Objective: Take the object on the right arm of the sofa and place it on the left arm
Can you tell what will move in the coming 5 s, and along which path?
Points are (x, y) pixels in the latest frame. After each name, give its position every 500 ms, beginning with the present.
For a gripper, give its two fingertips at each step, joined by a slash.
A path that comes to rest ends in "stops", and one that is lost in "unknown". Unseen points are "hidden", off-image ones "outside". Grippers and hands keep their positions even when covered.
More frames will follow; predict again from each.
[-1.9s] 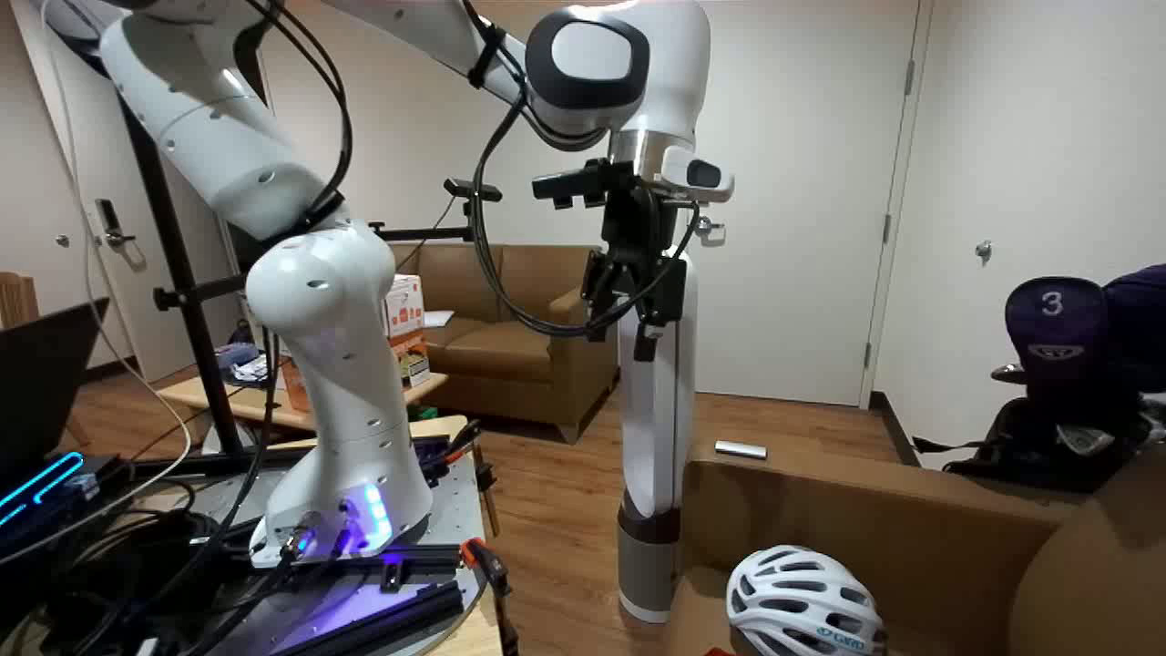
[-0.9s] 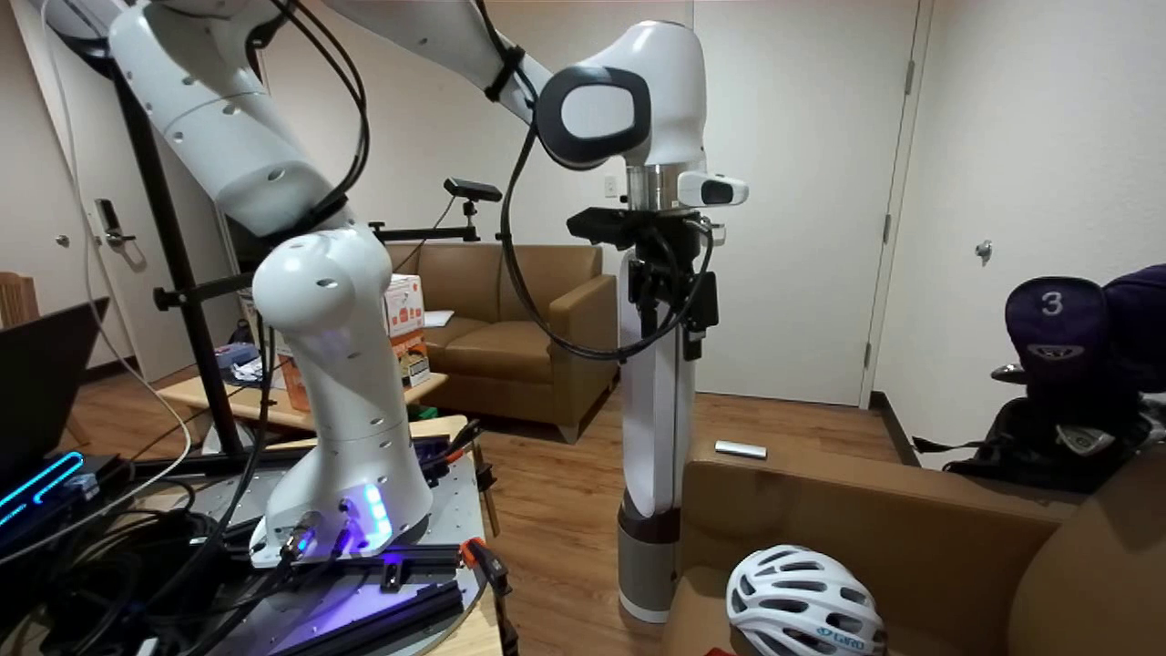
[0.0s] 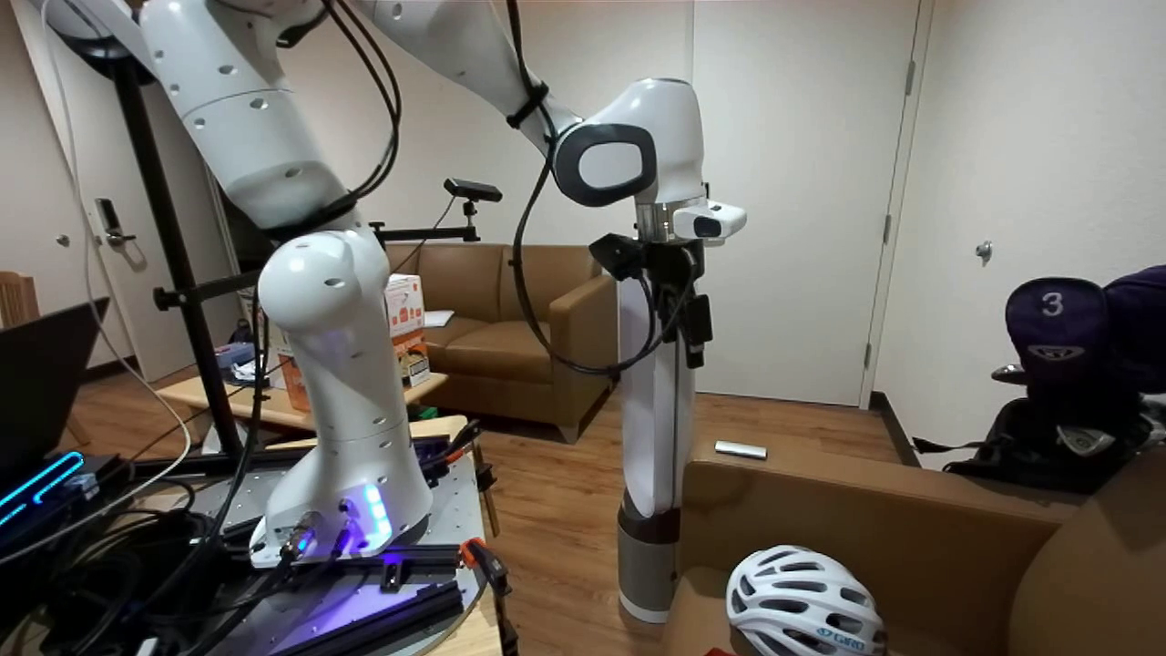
gripper: (693, 366)/(672, 343) (676, 384)/(678, 362) (706, 414)/(712, 395) (709, 422)/(713, 402) (723, 426)/(721, 406) (744, 440)/(741, 420) (740, 446)/(737, 425) (737, 455)/(735, 434) (743, 459)/(741, 438) (744, 459)/(745, 446) (746, 458)/(746, 449)

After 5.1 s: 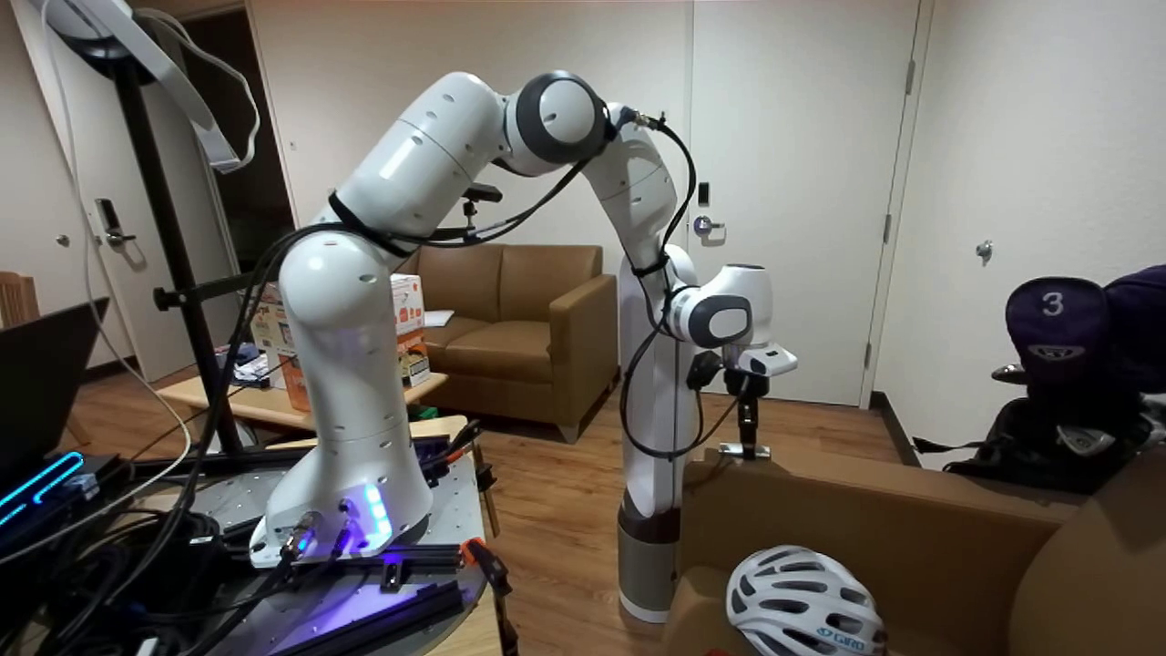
small silver remote control: (743, 450) (762, 453) (769, 474) (764, 475) (818, 517) (833, 576) hidden hidden hidden hidden hidden
gripper: (749, 457)/(749, 448) (768, 457)/(769, 448) (772, 480)/(777, 470) (763, 478)/(768, 468) (824, 528)/(835, 517) (832, 584)/(848, 572) (860, 599)/(874, 586) outside outside outside outside

